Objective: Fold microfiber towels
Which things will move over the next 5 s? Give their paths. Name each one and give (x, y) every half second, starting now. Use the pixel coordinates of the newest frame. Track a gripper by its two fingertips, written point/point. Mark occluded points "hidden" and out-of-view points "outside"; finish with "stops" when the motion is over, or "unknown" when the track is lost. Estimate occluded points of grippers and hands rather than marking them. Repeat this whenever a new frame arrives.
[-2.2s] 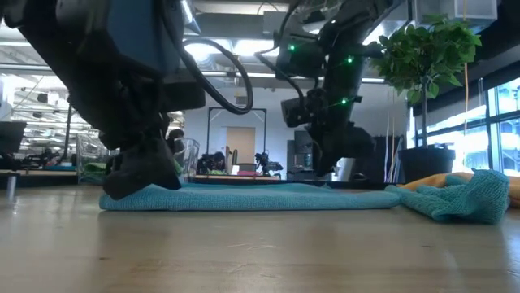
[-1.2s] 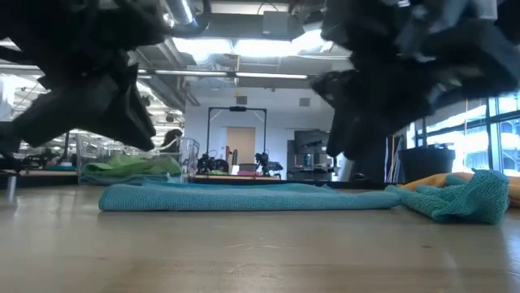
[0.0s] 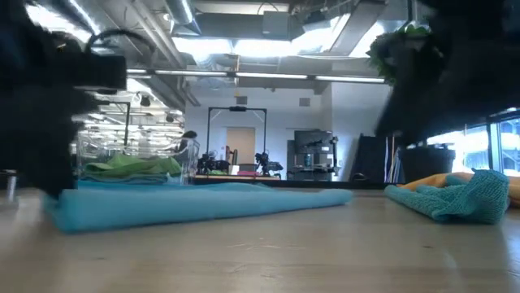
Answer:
light blue microfiber towel: (188, 205) (134, 218) (130, 223) (128, 225) (128, 225) (128, 225) (128, 226) (132, 223) (139, 216) (145, 210) (153, 199)
robot's left gripper: (57, 218)/(57, 218) (62, 166)/(62, 166) (52, 161)/(52, 161) outside outside outside outside outside outside outside outside
robot's right gripper: (405, 135)/(384, 128) (411, 143)/(373, 135) (338, 167)/(314, 151) (295, 100)/(272, 93) (204, 189)/(177, 144) (192, 257)/(157, 200) (171, 277)/(148, 240) (165, 275)/(159, 267) outside/(191, 291) (189, 198)/(188, 198) (186, 128)/(186, 127)

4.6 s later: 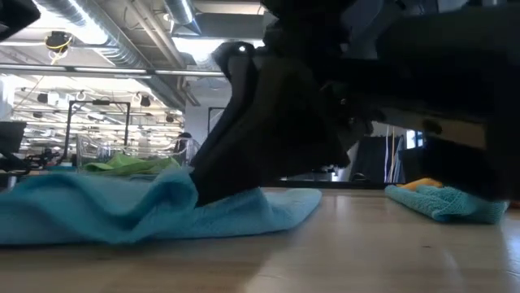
light blue microfiber towel: (146, 209) (154, 197) (161, 187) (160, 188) (159, 190) (165, 187) (188, 148) (222, 170) (241, 159) (244, 164) (243, 176)
robot's left gripper: outside outside (57, 181)/(2, 197) (99, 183)/(60, 195) (108, 190)/(87, 197) (114, 193)/(114, 193) (218, 100)/(218, 100) (260, 162)/(260, 162) (258, 139)/(258, 139) (258, 121)/(258, 121) (240, 128)/(240, 128)
robot's right gripper: (187, 186)/(186, 185) (190, 130)/(190, 130) (193, 133)/(192, 132) (193, 134)/(193, 133) (205, 143)/(204, 143) (271, 148)/(262, 139) (436, 76)/(419, 70) (477, 107)/(457, 98) (467, 125)/(450, 114) (458, 121)/(443, 110) (449, 120)/(435, 109)

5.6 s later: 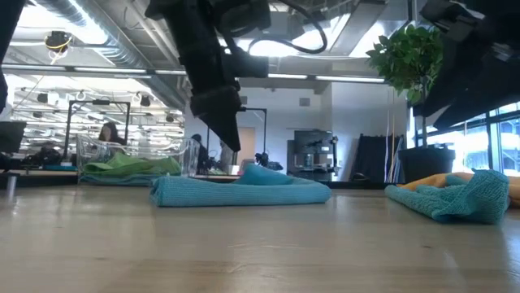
robot's left gripper: (237, 146)/(237, 150) (229, 163)/(231, 167) (204, 174)/(207, 180) (209, 169)/(212, 175) (212, 168)/(216, 173) (210, 198)/(216, 204) (210, 183)/(214, 191) (220, 179)/(224, 187) (269, 123)/(273, 131) (283, 156)/(288, 160) (269, 184)/(273, 193)
robot's right gripper: (442, 120)/(429, 109) (353, 127)/(347, 115) (264, 142)/(260, 138) (266, 178)/(262, 175) (270, 182)/(269, 177) (278, 161)/(278, 156) (268, 162)/(266, 159) (266, 182)/(266, 179) (283, 134)/(281, 133) (348, 88)/(343, 90) (361, 92)/(357, 95)

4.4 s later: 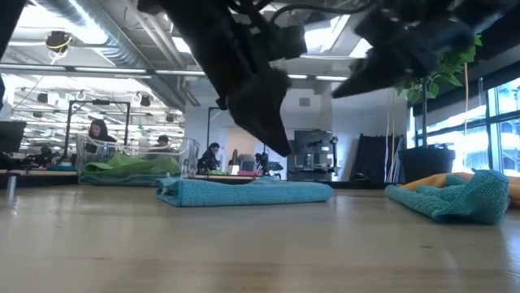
light blue microfiber towel: (244, 192) (244, 192) (244, 192) (225, 188) (177, 151) (161, 108) (156, 104) (156, 122) (160, 143) (164, 141) (166, 136)
robot's left gripper: (281, 149)/(287, 155) (267, 180)/(270, 188) (258, 212)/(264, 221) (241, 207)/(241, 207) (187, 130)/(187, 130) (168, 79)/(168, 79) (160, 79)/(160, 79) (159, 108)/(159, 108) (172, 124)/(172, 124) (180, 119)/(180, 119) (162, 122)/(162, 122)
robot's right gripper: (337, 90)/(333, 91) (362, 91)/(357, 94) (364, 99)/(359, 101) (364, 100)/(359, 102) (364, 100)/(359, 102) (365, 101)/(360, 103) (365, 103)/(360, 104) (365, 103)/(360, 104) (363, 99)/(358, 100) (353, 97)/(350, 98) (325, 116)/(321, 116)

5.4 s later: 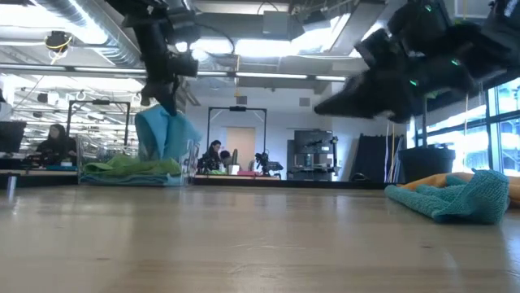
light blue microfiber towel: (166, 134) (165, 120) (166, 97) (152, 97) (149, 109) (159, 123) (173, 136) (172, 140) (177, 141) (186, 144) (192, 146)
robot's left gripper: (174, 115)/(174, 115) (171, 96)/(171, 96) (172, 68)/(172, 68) (160, 69)/(160, 69) (150, 76)/(149, 76) (144, 110)/(142, 111) (160, 98)/(157, 94) (167, 99)/(166, 94) (173, 123)/(173, 117) (183, 130)/(184, 126) (187, 140)/(189, 138)
robot's right gripper: (314, 105)/(312, 104) (234, 67)/(239, 66) (189, 75)/(196, 73) (188, 74)/(189, 73) (186, 71)/(186, 71) (188, 77)/(188, 77) (190, 82)/(191, 82) (191, 83)/(191, 83) (194, 88)/(193, 88) (195, 89)/(195, 88) (198, 92)/(198, 92)

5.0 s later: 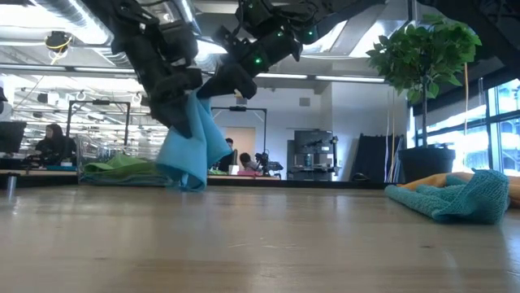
light blue microfiber towel: (192, 146) (189, 147) (149, 134) (150, 140) (151, 146) (150, 145) (146, 139) (150, 135) (148, 144) (146, 152) (145, 153)
robot's left gripper: (187, 140)/(189, 138) (183, 133)/(184, 133) (147, 117)/(147, 117) (137, 138)/(137, 138) (149, 138)/(149, 138) (149, 138)/(149, 138) (145, 124)/(145, 124) (153, 113)/(153, 113) (142, 143)/(142, 143) (137, 143)/(134, 146) (137, 126)/(134, 129)
robot's right gripper: (198, 92)/(198, 92) (204, 98)/(204, 97) (207, 101)/(207, 99) (214, 112)/(213, 110) (215, 112)/(214, 111) (217, 100)/(215, 99) (218, 101)/(216, 101) (220, 103)/(218, 103) (229, 110)/(226, 110) stops

